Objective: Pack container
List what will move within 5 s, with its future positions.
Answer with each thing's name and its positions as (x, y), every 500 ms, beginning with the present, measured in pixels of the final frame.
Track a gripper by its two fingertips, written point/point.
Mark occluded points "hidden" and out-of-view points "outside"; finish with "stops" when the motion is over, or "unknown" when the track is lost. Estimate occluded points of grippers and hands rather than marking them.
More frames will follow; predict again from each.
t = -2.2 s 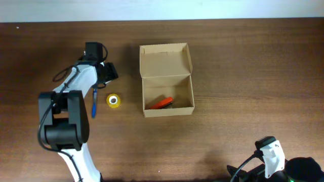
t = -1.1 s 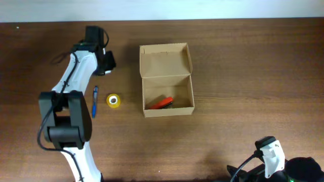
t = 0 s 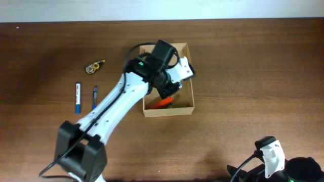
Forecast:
small blue and white staple box: (178, 85) (182, 95) (187, 102) hidden hidden (184, 107) stops
robot's left gripper: (175, 85)/(178, 90) (179, 94)/(181, 99) (186, 99)/(186, 104) (185, 96)/(186, 107) (185, 91)/(187, 104) (147, 69)/(156, 81) (127, 82)/(136, 90) (128, 80)/(141, 87) (126, 81)/(140, 89) (112, 91)/(128, 96) (109, 98)/(127, 103)

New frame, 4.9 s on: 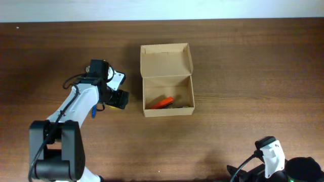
yellow tape roll: (113, 101) (113, 101) hidden (113, 101) (114, 101) (114, 101) hidden hidden hidden (181, 88) (181, 92)
robot's left gripper: (109, 98)/(127, 103) (108, 98)/(126, 103) (107, 101)/(124, 105) (107, 99)/(123, 103) (110, 101)/(121, 103) (108, 100)/(119, 101) (131, 69)/(143, 74) (169, 69)/(179, 77) (175, 79)/(184, 87) (175, 77)/(186, 89) (174, 77)/(186, 89)

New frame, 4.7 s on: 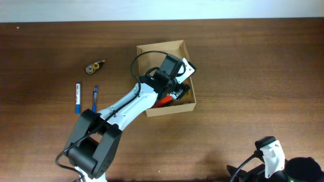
black and yellow correction tape dispenser: (95, 67) (95, 67) hidden (95, 67) (95, 67) (95, 67) (95, 67) (95, 67) (95, 66) (95, 66) (99, 59)
robot's left gripper: (175, 77)/(186, 89) (171, 67)/(184, 80) (115, 52)/(134, 60) (74, 55)/(95, 61) (77, 63)/(97, 72) (84, 67)/(103, 77) (84, 59)/(102, 68) (87, 65)/(101, 71) (88, 66)/(102, 72) (91, 67)/(99, 71) (92, 65)/(100, 68)

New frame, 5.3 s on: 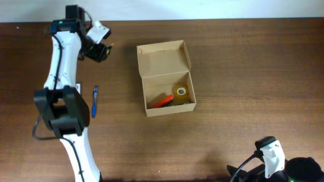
black and yellow correction tape dispenser: (104, 52) (126, 65) (147, 82) (161, 93) (158, 94) stops
robot's left gripper: (99, 53)/(108, 57) (139, 54)/(147, 63) (156, 82)/(161, 90) (155, 90)/(160, 98) (155, 90)/(160, 99) (155, 89)/(160, 98) (126, 66)/(136, 76) (95, 90)/(107, 95) (82, 96)/(96, 98) (91, 102)/(101, 104) (90, 101)/(99, 102)

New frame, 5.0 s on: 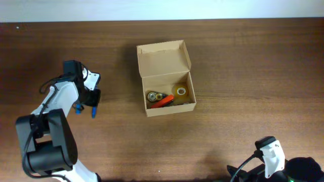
blue ballpoint pen: (94, 102) (94, 102) (93, 97) (92, 79) hidden hidden hidden (166, 99) stops
robot's left gripper: (90, 101)/(99, 102) (93, 101)/(97, 101) (95, 102)/(95, 102) (102, 65)/(103, 65) (163, 69)/(163, 69) (169, 91)/(170, 91) (162, 89)/(166, 101) (139, 55)/(148, 64) (75, 70)/(85, 71) (78, 92)/(87, 91) (73, 98)/(82, 97)

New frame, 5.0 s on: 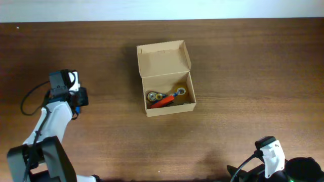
white marker with blue cap: (78, 98) (78, 98) (80, 98) (84, 84) hidden hidden hidden hidden (161, 90) stops
robot's left gripper: (73, 98)/(82, 97) (76, 102)/(85, 101) (81, 100)/(83, 99) (85, 85)/(87, 85) (145, 61)/(146, 63) (163, 86)/(163, 87) (163, 89)/(165, 95) (162, 84)/(168, 96) (132, 53)/(148, 65) (113, 64)/(131, 72) (120, 71)/(138, 77)

